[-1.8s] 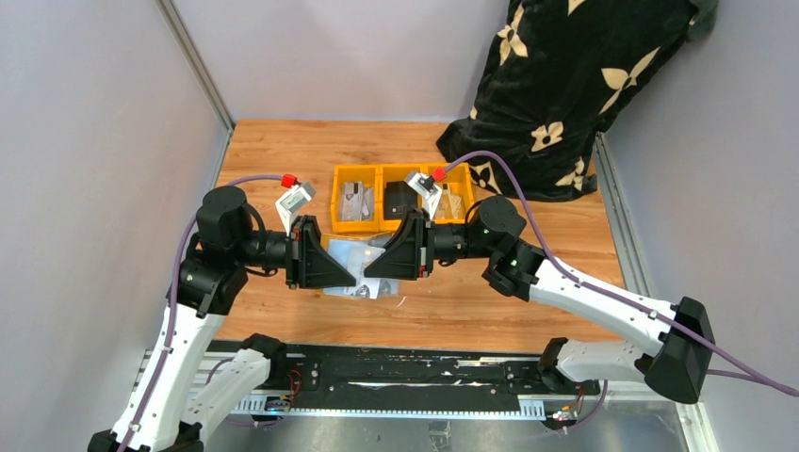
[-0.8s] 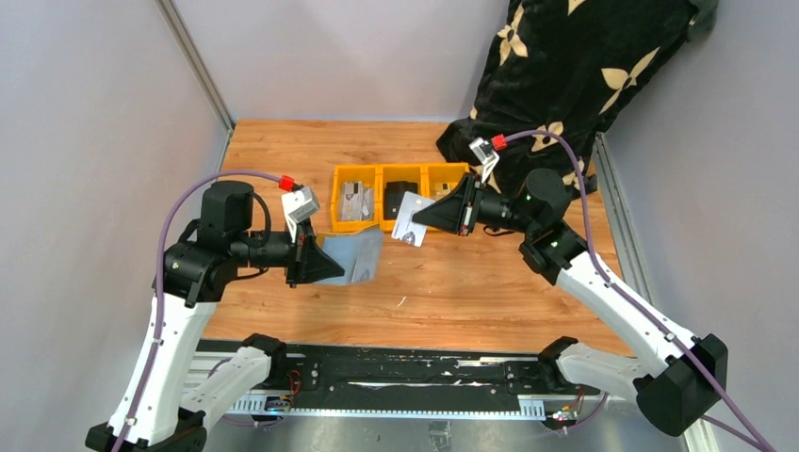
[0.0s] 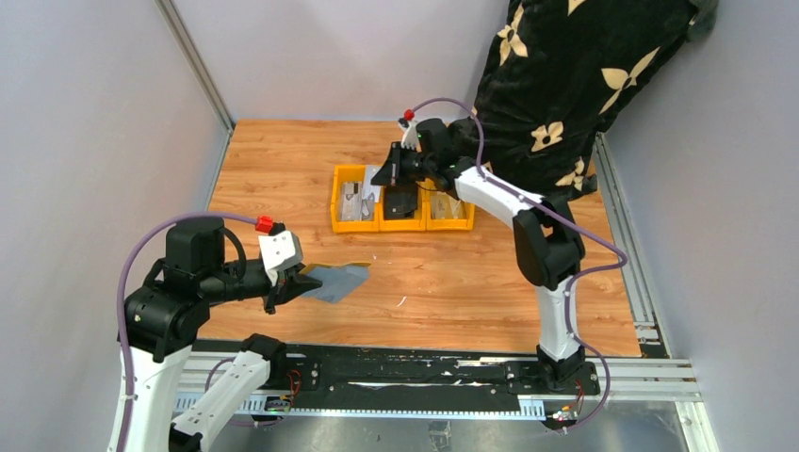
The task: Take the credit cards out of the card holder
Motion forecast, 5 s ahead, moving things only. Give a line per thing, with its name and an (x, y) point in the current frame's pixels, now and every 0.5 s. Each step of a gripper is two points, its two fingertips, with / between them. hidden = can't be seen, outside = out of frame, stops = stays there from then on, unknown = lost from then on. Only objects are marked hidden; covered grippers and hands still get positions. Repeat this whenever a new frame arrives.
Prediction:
yellow card holder with blue sleeves: (333, 280) (332, 282) (332, 283) (337, 284) (343, 285) (351, 285) (352, 285) (351, 284) (347, 283) (339, 283) (331, 278)
silver credit card: (372, 184) (362, 192) (357, 202) stops
robot's left gripper: (322, 279)/(323, 281) (320, 280)/(321, 282) (320, 280)/(321, 283) (321, 279)/(321, 282) (329, 281)/(329, 284) (340, 278)/(340, 280) (340, 278)/(340, 281) (340, 278)/(340, 280) (339, 279)/(339, 281) (331, 258)/(335, 300) (323, 262)/(332, 310)
robot's right gripper: (372, 182)/(372, 182) (352, 186)/(352, 186) (341, 192)/(354, 191) (353, 174)/(370, 164) (392, 297)/(386, 265) (383, 308)/(379, 290) (381, 316)/(378, 301) (379, 296)/(379, 289) (361, 296)/(361, 275) (344, 279)/(345, 275) (335, 264)/(338, 261)

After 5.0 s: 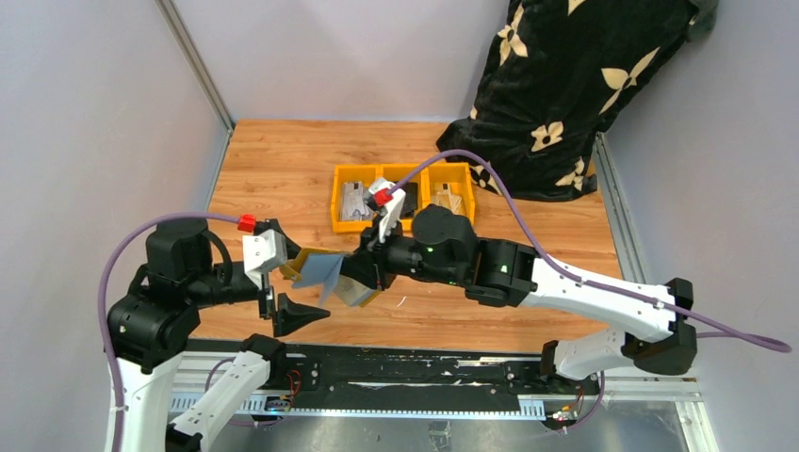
yellow card holder with blue sleeves: (331, 277) (335, 284) (343, 297) (350, 305) (351, 303) (352, 296) (355, 276) (355, 261) stops
silver card with black stripe: hidden (323, 281) (328, 294) (334, 303) (335, 301) (338, 294) (342, 274) (344, 260) stops
gold credit card: (355, 290) (356, 298) (365, 316) (373, 328) (373, 327) (373, 320) (376, 294) (375, 273) (370, 262) (368, 265) (370, 272)
robot's left gripper: (322, 260)/(331, 309) (318, 264)/(325, 282) (331, 280)/(332, 289) (341, 288)/(338, 307) (339, 302)/(338, 305) (340, 297)/(339, 299) (346, 268)/(346, 269) (346, 257)/(347, 258) (346, 251)/(347, 253) (346, 253)/(346, 254) (347, 260)/(347, 269)
robot's right gripper: (338, 266)/(341, 263) (339, 275)/(342, 271) (350, 300)/(351, 296) (357, 311)/(356, 306) (359, 313)/(358, 308) (358, 305)/(356, 300) (376, 278)/(373, 260) (404, 243)/(406, 227) (364, 268)/(364, 258) (352, 262)/(351, 260) (351, 260)/(351, 260)

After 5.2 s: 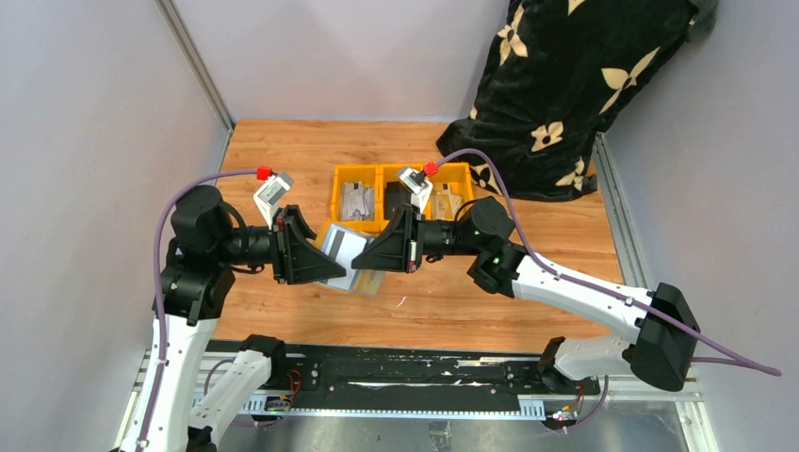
yellow card holder with blue sleeves: (351, 260) (350, 258) (348, 256) (346, 252) (345, 256) (345, 266) (341, 280) (339, 295) (340, 303) (340, 302) (334, 295)
silver card with black stripe: (342, 258) (348, 261) (353, 260) (373, 259) (378, 242) (372, 213) (363, 196) (356, 194) (353, 201) stops
gold credit card: (371, 272) (372, 271) (370, 266) hidden hidden (365, 277) (360, 288) (356, 303) (352, 311) (352, 312) (347, 305)
robot's left gripper: (347, 263)/(346, 269) (347, 263)/(347, 264) (347, 260)/(347, 262) (345, 258)/(345, 260) (341, 256)/(341, 258) (337, 267)/(337, 270) (331, 285)/(331, 288) (325, 298)/(325, 302) (325, 299)/(325, 303) (328, 297)/(329, 301) (328, 285)/(328, 288)
robot's right gripper: (351, 262)/(351, 262) (360, 270)/(360, 270) (357, 270)/(355, 266) (368, 267)/(368, 267) (405, 244)/(405, 244) (383, 208)/(383, 208) (362, 196)/(362, 196) (346, 198)/(356, 197) (351, 175)/(371, 166) (377, 267)/(366, 231) (344, 311)/(340, 294)

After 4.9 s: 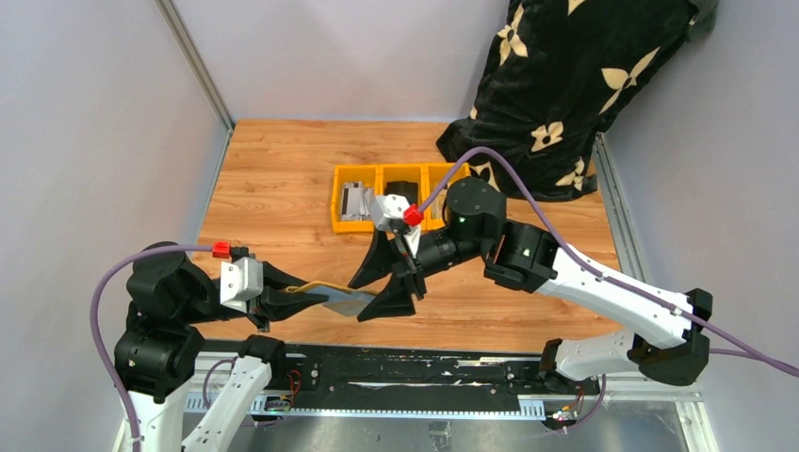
yellow card holder with blue sleeves: (335, 297) (331, 284) (326, 279) (341, 251) (342, 252) (342, 242) (346, 245) (340, 251) (338, 257) (336, 269) (331, 269)
gold credit card: (348, 307) (341, 294) (342, 293) (352, 274) (345, 278) (341, 270) (344, 277) (339, 282) (337, 282) (333, 282) (326, 281)
robot's left gripper: (329, 291)/(329, 294) (323, 275)/(324, 278) (317, 263)/(324, 283) (311, 265)/(325, 307) (317, 259)/(333, 304) (327, 254)/(337, 291) (298, 241)/(324, 286) (331, 268)/(334, 314) (334, 276)/(334, 279) (326, 282)/(328, 286) (325, 287)/(326, 291)
robot's right gripper: (356, 317)/(347, 290) (328, 287)/(329, 278) (324, 267)/(324, 267) (354, 242)/(354, 242) (354, 245)/(354, 245) (355, 239)/(355, 239) (363, 242)/(363, 242) (353, 246)/(353, 246) (350, 255)/(345, 245) (342, 270)/(342, 247) (342, 274)/(343, 267)

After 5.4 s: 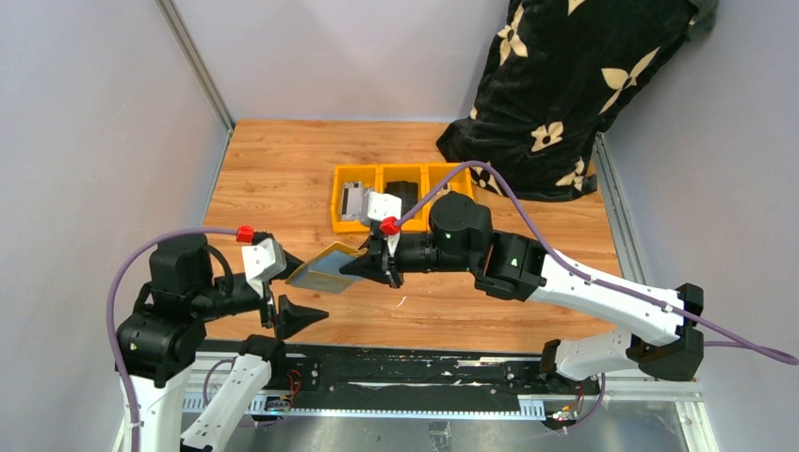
yellow card holder with blue sleeves: (327, 268) (330, 264) (338, 256) (339, 252) (342, 261) (345, 274) (345, 282) (345, 287) (348, 285) (339, 266) (335, 263)
gold credit card: (320, 281) (313, 278) (316, 265) (318, 256) (323, 263) (326, 272) (325, 280) (325, 285) (327, 283) (321, 266) (320, 263)
robot's left gripper: (318, 271)/(329, 311) (319, 268)/(330, 309) (322, 259)/(327, 286) (328, 257)/(329, 263) (328, 261)/(330, 267) (331, 273)/(332, 279) (330, 277)/(331, 282) (334, 281)/(336, 291) (335, 279)/(336, 284) (323, 257)/(326, 260) (328, 264)/(331, 269)
robot's right gripper: (339, 268)/(339, 267) (346, 266)/(346, 265) (356, 254)/(356, 254) (353, 250)/(353, 250) (362, 250)/(362, 241) (356, 264)/(355, 262) (358, 276)/(358, 276) (358, 279)/(358, 279) (365, 269)/(368, 251) (350, 256)/(354, 246) (333, 265)/(336, 259)

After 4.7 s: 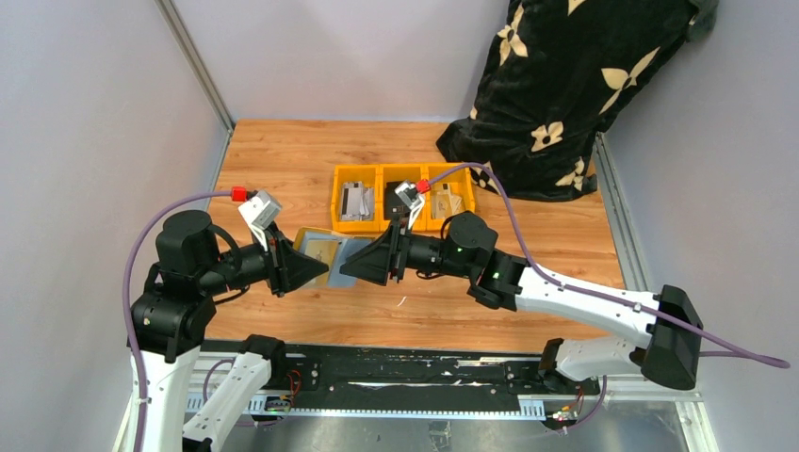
yellow card holder with blue sleeves: (336, 260) (335, 264) (335, 268) (339, 273) (341, 275) (343, 278) (343, 277) (340, 271) (343, 270) (338, 272) (333, 268)
gold credit card: (320, 261) (320, 264) (322, 271) (326, 283) (327, 285) (329, 287) (339, 285) (342, 281) (357, 275) (413, 227) (467, 194)
robot's left gripper: (325, 260)/(328, 264) (329, 265)/(332, 270) (332, 271)/(336, 285) (336, 284)/(336, 297) (336, 285)/(336, 295) (335, 288)/(335, 296) (337, 285)/(336, 292) (338, 280)/(337, 286) (337, 277)/(337, 282) (336, 277)/(336, 282) (325, 273)/(328, 278)
robot's right gripper: (340, 267)/(345, 260) (332, 265)/(334, 260) (332, 265)/(333, 263) (338, 261)/(338, 261) (340, 269)/(340, 264) (342, 268)/(342, 268) (354, 269)/(354, 269) (353, 275)/(352, 269) (356, 276)/(356, 276) (420, 227)/(420, 227) (469, 198)/(469, 198)

